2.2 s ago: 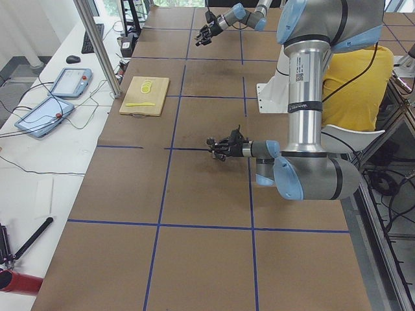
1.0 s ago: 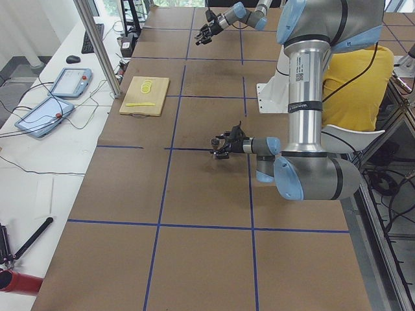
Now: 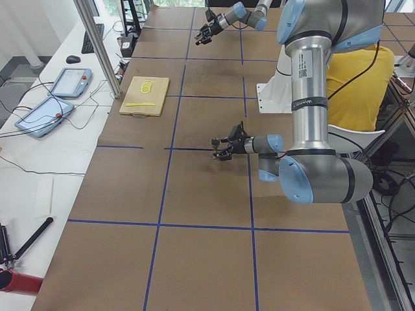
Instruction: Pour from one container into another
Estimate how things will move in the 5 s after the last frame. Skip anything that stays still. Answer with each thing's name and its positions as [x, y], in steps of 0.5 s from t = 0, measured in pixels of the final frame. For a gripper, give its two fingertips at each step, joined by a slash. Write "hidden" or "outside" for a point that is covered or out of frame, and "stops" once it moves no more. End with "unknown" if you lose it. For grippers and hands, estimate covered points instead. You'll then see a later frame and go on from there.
clear glass cup: [199, 40] [199, 40] [200, 40] [200, 41] [202, 42] [210, 49] [212, 51] stops
robot's left gripper: [214, 154]/[220, 141] [219, 153]/[226, 142] [222, 163]/[229, 152] [216, 174]/[224, 162] [204, 188]/[213, 175] [196, 201]/[203, 184] [190, 205]/[197, 187] [188, 202]/[195, 184] stops
robot's right gripper: [194, 42]/[193, 37] [194, 42]/[193, 37] [194, 42]/[193, 37] [194, 42]/[193, 37] [198, 46]/[198, 42] [206, 52]/[206, 48] [206, 57]/[205, 54] [205, 58]/[205, 55] [206, 56]/[206, 53] stops

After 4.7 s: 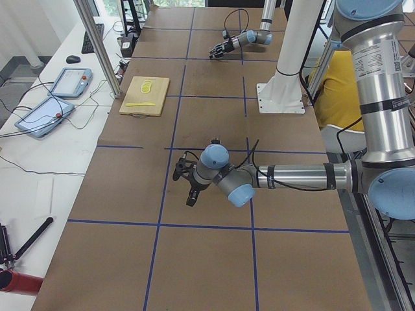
robot's left gripper: [189, 202]/[195, 184] [189, 202]/[196, 183] [189, 202]/[195, 183] [189, 202]/[195, 183] [184, 208]/[193, 190] [180, 214]/[188, 194] [168, 207]/[176, 185] [181, 210]/[185, 188] [194, 215]/[198, 192] [194, 205]/[200, 184] [199, 203]/[205, 182]
robot's right gripper: [206, 56]/[206, 52] [208, 56]/[207, 50] [210, 50]/[208, 44] [212, 40]/[210, 35] [205, 29]/[203, 24] [198, 13]/[196, 8] [207, 4]/outside [212, 6]/[208, 2] stops

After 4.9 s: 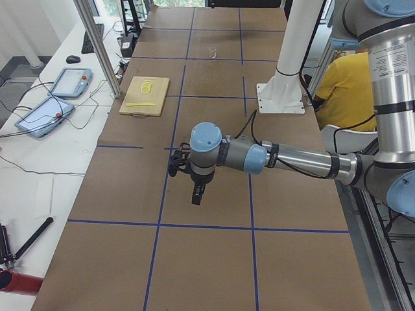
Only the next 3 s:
robot's left gripper: [197, 202]/[203, 181] [192, 208]/[199, 186] [184, 220]/[192, 198] [184, 218]/[191, 196] [185, 213]/[192, 190] [185, 210]/[192, 188] [183, 207]/[190, 185]

